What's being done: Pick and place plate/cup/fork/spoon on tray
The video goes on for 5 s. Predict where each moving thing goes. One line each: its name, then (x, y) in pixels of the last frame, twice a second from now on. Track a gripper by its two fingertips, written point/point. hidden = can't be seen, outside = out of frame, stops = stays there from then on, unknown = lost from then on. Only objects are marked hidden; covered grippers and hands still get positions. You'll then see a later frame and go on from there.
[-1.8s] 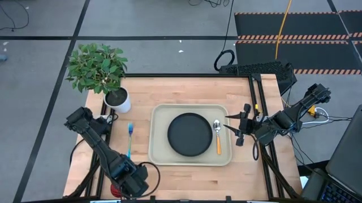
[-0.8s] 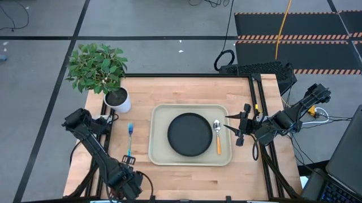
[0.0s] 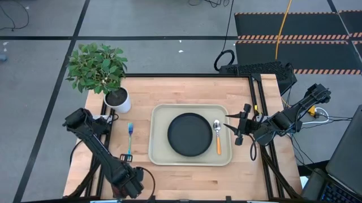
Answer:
red cup: (121, 188) (130, 180) (144, 143) (153, 123) (159, 112) (160, 113) stops
robot's left gripper: (124, 177)/(124, 178) (129, 171)/(129, 171) (138, 132)/(138, 132) (150, 108)/(150, 108) (151, 108)/(151, 108) (153, 107)/(153, 107) (154, 108)/(154, 108) (154, 108)/(155, 109) (154, 108)/(156, 109) (156, 106)/(157, 107) (154, 104)/(158, 107)

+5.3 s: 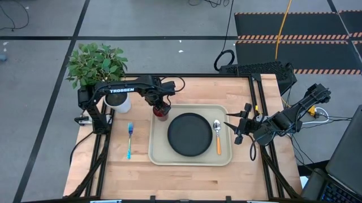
robot's left gripper: (154, 104)/(158, 107) (155, 104)/(158, 108) (157, 103)/(160, 106) (146, 100)/(150, 104) (146, 119)/(150, 123) (148, 128)/(151, 133) (136, 138)/(140, 142) (127, 140)/(132, 143) (133, 142)/(138, 143) (131, 140)/(135, 142) (127, 139)/(132, 140)
robot's right gripper: (224, 121)/(227, 114) (224, 121)/(227, 114) (224, 121)/(227, 114) (224, 123)/(226, 116) (224, 124)/(226, 117) (219, 137)/(220, 130) (218, 133)/(219, 126) (218, 130)/(219, 123) stops

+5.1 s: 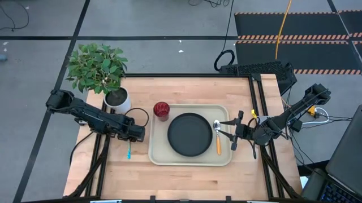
fork with blue handle: (130, 140) (130, 140) (130, 140) (130, 140) (133, 140) (140, 138) (155, 131) (171, 125) (182, 122) (189, 121) (190, 121)
robot's left gripper: (128, 139)/(133, 140) (128, 139)/(133, 140) (128, 139)/(133, 140) (129, 139)/(133, 139) (132, 139)/(132, 139) (141, 137)/(141, 137) (164, 136)/(164, 136) (174, 122)/(174, 122) (182, 120)/(182, 120) (190, 120)/(190, 121) (191, 120)/(191, 120)
robot's right gripper: (218, 129)/(220, 122) (218, 129)/(220, 122) (218, 129)/(220, 122) (218, 128)/(220, 121) (218, 127)/(220, 120) (218, 127)/(220, 120) (218, 127)/(220, 120) (212, 126)/(214, 119) (197, 133)/(199, 126) (196, 134)/(198, 127) (195, 129)/(198, 123)

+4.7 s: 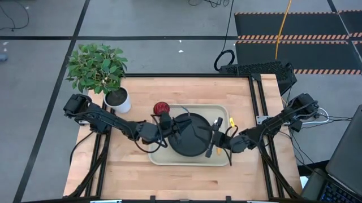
fork with blue handle: (190, 121) (190, 120) (191, 121) (192, 122) (192, 122) (194, 122) (195, 121) (195, 121) (199, 122) (207, 123) (214, 125)
robot's right gripper: (195, 133)/(198, 126) (192, 129)/(195, 122) (192, 121)/(195, 115) (193, 115)/(193, 115) (193, 114)/(194, 114) (192, 117)/(195, 112) (192, 117)/(196, 110) (194, 114)/(195, 111) (195, 112)/(195, 112) (204, 108)/(205, 108) (217, 132)/(217, 132)

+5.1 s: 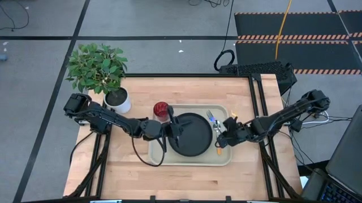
fork with blue handle: (215, 125) (221, 131) (226, 136) (223, 138) stops
robot's left gripper: (192, 120)/(193, 122) (191, 110)/(192, 112) (193, 114)/(193, 115) stops
robot's right gripper: (219, 135)/(219, 135) (223, 142)/(224, 142) (225, 145)/(226, 145) (224, 145)/(226, 145) (226, 143)/(228, 143) (221, 133)/(222, 132) (216, 130)/(218, 128) (213, 127)/(214, 126) (209, 130)/(210, 129) (208, 133)/(209, 131) (207, 127)/(208, 125)

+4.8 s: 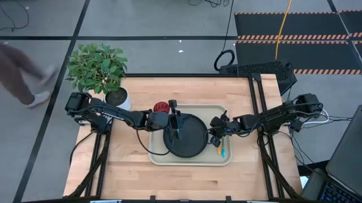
robot's right gripper: (208, 132)/(209, 130) (207, 118)/(208, 116) (203, 118)/(204, 116) (201, 118)/(202, 116) (200, 122)/(201, 120) (202, 126)/(202, 124) (202, 127)/(202, 125) (215, 128)/(215, 126) (217, 137)/(217, 135) stops

